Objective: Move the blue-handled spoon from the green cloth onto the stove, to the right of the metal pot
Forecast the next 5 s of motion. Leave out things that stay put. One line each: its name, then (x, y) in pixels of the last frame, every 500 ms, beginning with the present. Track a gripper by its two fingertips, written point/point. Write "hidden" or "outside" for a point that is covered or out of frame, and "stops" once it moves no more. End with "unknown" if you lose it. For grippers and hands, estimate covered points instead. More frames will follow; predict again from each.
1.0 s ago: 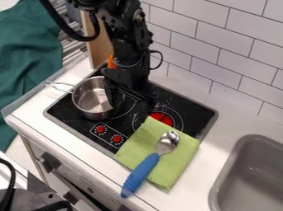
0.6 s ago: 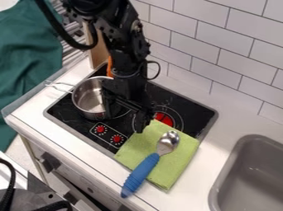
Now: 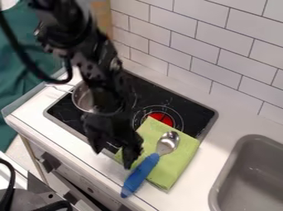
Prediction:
blue-handled spoon: (151, 163) (151, 163) (151, 163) (150, 163) (148, 161) (151, 152) (152, 136) (143, 122) (134, 115) (130, 115) (128, 112)
metal pot: (96, 97) (96, 97) (96, 97) (96, 97) (96, 97) (96, 97) (96, 97) (96, 97) (96, 97) (95, 96) (93, 91)
black robot gripper: (97, 153)/(127, 168) (104, 157)/(136, 174) (110, 165)/(142, 182) (114, 177)/(143, 193) (119, 179)/(139, 190) (124, 172)/(141, 182) (124, 158)/(143, 168) (117, 144)/(135, 152) (110, 133)/(128, 141) (107, 128)/(124, 135) (98, 123)/(120, 134)

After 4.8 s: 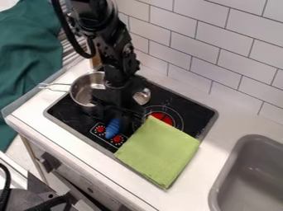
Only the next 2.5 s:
black robot gripper: (107, 126)/(123, 133) (86, 120)/(116, 134) (86, 119)/(120, 136) (91, 120)/(125, 137) stops

